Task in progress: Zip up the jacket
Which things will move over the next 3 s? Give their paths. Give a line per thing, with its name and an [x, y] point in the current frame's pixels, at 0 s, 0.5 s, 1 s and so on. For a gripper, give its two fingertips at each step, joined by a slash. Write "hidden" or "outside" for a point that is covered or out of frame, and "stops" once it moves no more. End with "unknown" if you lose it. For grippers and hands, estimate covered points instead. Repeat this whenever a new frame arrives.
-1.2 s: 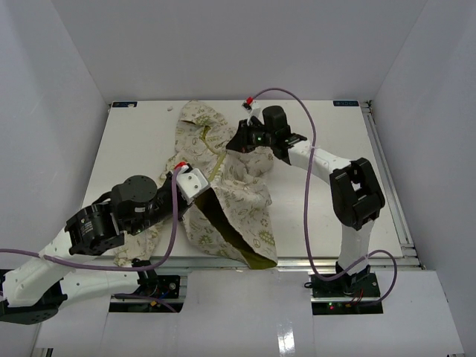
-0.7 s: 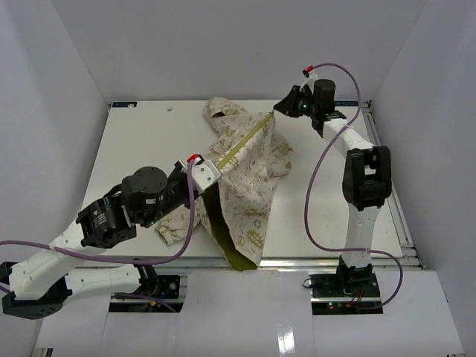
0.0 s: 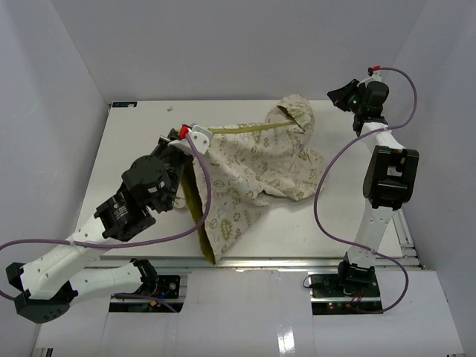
cream patterned jacket with green lining: [248, 170] [237, 176] [227, 182] [222, 184] [221, 175] [222, 170] [222, 170]
robot's left gripper: [175, 130]/[175, 130] [190, 130]/[200, 136] [181, 162]/[201, 165] [180, 190]/[198, 185] [180, 172]/[196, 165] [171, 131]/[194, 127] [188, 154]/[208, 159]
robot's right gripper: [329, 93]/[329, 93] [315, 108]/[315, 108] [289, 131]/[289, 131] [265, 178]/[265, 178] [268, 179]/[268, 179] [268, 170]/[286, 167] [278, 156]/[299, 154]

